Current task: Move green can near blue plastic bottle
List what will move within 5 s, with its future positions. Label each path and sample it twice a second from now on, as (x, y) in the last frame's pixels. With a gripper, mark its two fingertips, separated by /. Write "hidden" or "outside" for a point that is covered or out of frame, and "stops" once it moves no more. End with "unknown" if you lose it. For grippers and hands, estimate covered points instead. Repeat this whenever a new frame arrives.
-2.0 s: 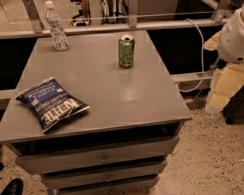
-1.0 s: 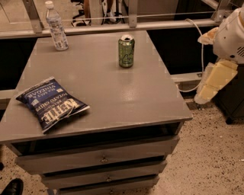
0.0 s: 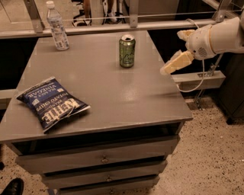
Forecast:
green soda can: (127, 51) (127, 51) (127, 51) (127, 51) (127, 50) (128, 48) (131, 45) (134, 40) (129, 39) (118, 38) (107, 37)
robot gripper with yellow fingers: (162, 72)/(178, 34) (147, 67)/(164, 36) (133, 63)/(151, 37) (121, 63)/(138, 39) (118, 59)/(130, 41) (119, 54)/(126, 42) (123, 50)/(129, 38) (127, 47)/(132, 33) (121, 46)/(126, 32) (110, 45)/(116, 32) (99, 43)/(105, 30)

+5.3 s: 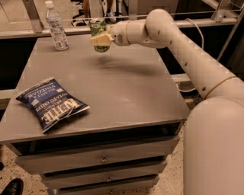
green soda can: (100, 35) (88, 36) (79, 38) (78, 38) (77, 38) (76, 38) (75, 38) (75, 38) (78, 40) stops
robot gripper with yellow fingers: (91, 41)/(97, 29) (79, 41)/(85, 30) (71, 43)/(76, 32) (70, 43)/(76, 32) (69, 43)/(75, 32) (68, 43)/(74, 32) (67, 43)/(73, 32) (67, 43)/(73, 32) (63, 50)/(79, 28) (70, 49)/(88, 26) (84, 46)/(104, 23)

